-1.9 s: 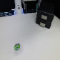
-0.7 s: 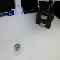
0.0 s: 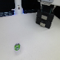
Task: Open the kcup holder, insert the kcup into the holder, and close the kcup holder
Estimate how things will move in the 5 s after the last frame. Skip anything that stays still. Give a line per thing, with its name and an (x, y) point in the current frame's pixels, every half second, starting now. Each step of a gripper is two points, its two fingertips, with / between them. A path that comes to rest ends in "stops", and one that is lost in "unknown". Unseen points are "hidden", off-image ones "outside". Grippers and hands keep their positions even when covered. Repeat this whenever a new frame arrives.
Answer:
black K-cup holder drawer with silver handle: (45, 15) (45, 15) (45, 15) (45, 15) (45, 15) (45, 15) (45, 16) (45, 17) (44, 18) (44, 19) (44, 20)
robot gripper: (42, 12)/(50, 14) (42, 14)/(50, 16) (41, 16)/(49, 18) (41, 17)/(49, 20) (41, 17)/(48, 20) (41, 17)/(47, 19) (41, 18)/(47, 21) (40, 21)/(46, 23) (39, 23)/(46, 25) (39, 25)/(46, 27) (38, 26)/(45, 29)

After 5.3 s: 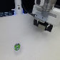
black K-cup holder drawer with silver handle: (44, 20) (44, 21) (43, 22) stops
robot gripper: (38, 27)/(45, 30) (37, 28)/(45, 32) (35, 29)/(45, 35) (29, 31)/(36, 39) (22, 32)/(27, 43) (17, 37)/(20, 48) (15, 43)/(15, 54) (15, 45)/(15, 55) (16, 46)/(17, 55) (17, 46)/(18, 53) (17, 46)/(18, 51)

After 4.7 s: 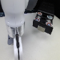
white K-cup with green lid: hidden hidden (18, 46) (25, 36) (32, 26) (38, 21) (44, 15) (47, 12) (50, 11) (48, 11) (47, 10)
robot gripper: (17, 47)/(18, 52) (17, 45)/(19, 51) (18, 44)/(19, 49) (24, 32)/(27, 39) (30, 22)/(34, 30) (35, 17)/(40, 22) (41, 12)/(47, 15) (44, 10)/(51, 12) (47, 10)/(53, 12) (45, 9)/(51, 11) (44, 8)/(50, 10)

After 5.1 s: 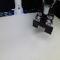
white K-cup with green lid: (47, 9) (46, 12) (46, 14) (45, 15) (45, 16) (45, 16) (44, 17) (44, 19) (43, 20) stops
robot gripper: (44, 8)/(50, 10) (43, 10)/(49, 12) (43, 13)/(49, 14) (43, 14)/(48, 16) (42, 15)/(48, 16) (42, 15)/(48, 17) (42, 17)/(47, 18) (42, 18)/(47, 20) (41, 18)/(48, 20) (41, 15)/(50, 18) (40, 15)/(50, 17)

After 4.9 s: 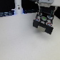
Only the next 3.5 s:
black K-cup holder drawer with silver handle: (43, 22) (43, 22) (43, 22) (43, 22) (44, 22) (44, 21) (44, 19) (45, 16)
robot gripper: (41, 14)/(51, 16) (39, 18)/(50, 21) (37, 23)/(49, 27) (38, 29)/(49, 33) (37, 31)/(47, 32) (38, 31)/(47, 30) (41, 28)/(49, 27) (42, 24)/(49, 22)

